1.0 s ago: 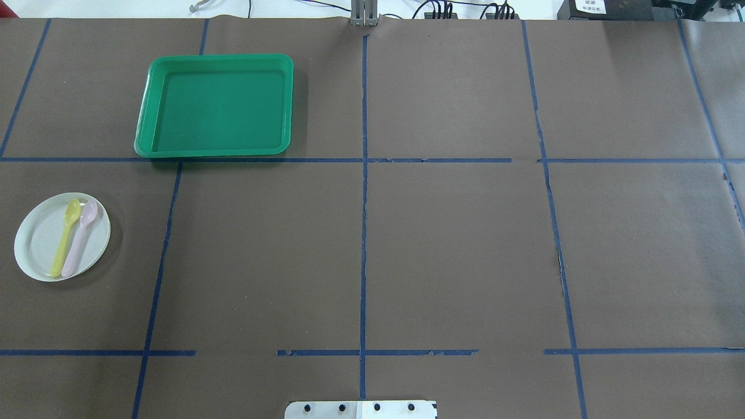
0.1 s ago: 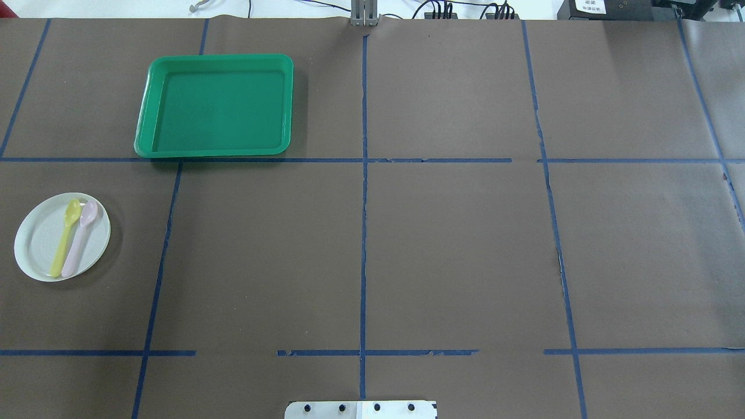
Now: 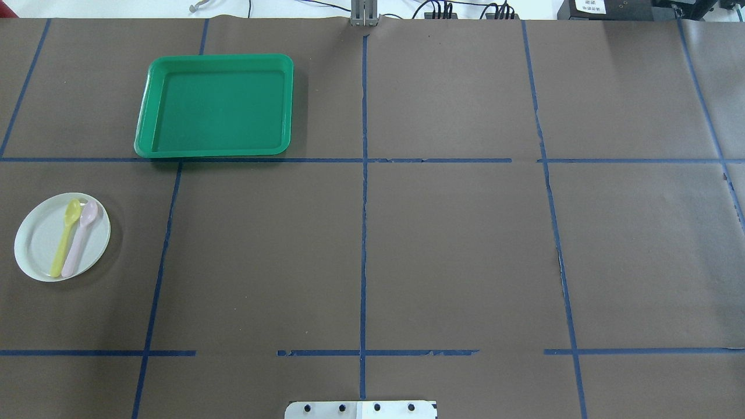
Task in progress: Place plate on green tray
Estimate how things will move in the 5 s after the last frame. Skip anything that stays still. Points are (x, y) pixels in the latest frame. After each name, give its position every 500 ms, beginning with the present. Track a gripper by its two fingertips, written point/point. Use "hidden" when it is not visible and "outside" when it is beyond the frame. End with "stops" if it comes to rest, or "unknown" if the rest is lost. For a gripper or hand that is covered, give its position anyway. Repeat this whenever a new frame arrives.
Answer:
white plate with two spoons: (63, 236) (63, 236) (63, 236) (63, 236) (63, 236) (71, 239) (101, 215) (167, 142) (201, 104) (215, 102) (218, 106)
robot's left gripper: outside outside outside/(30, 218) (8, 221)/(39, 223) (19, 226)/(38, 227) (35, 235)/(35, 235) (55, 217)/(56, 217) (126, 143)/(127, 142) (166, 99)/(167, 99) (178, 104)/(180, 104) (156, 105)/(184, 99)

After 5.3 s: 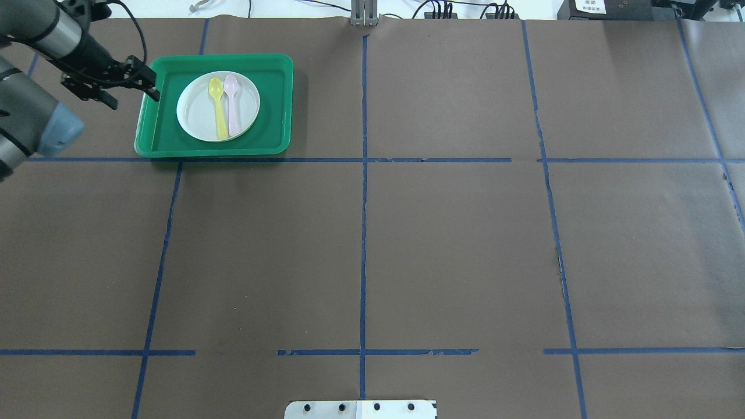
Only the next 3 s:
robot's left gripper: (122, 106)/(159, 99) outside/(18, 117) outside outside outside stops

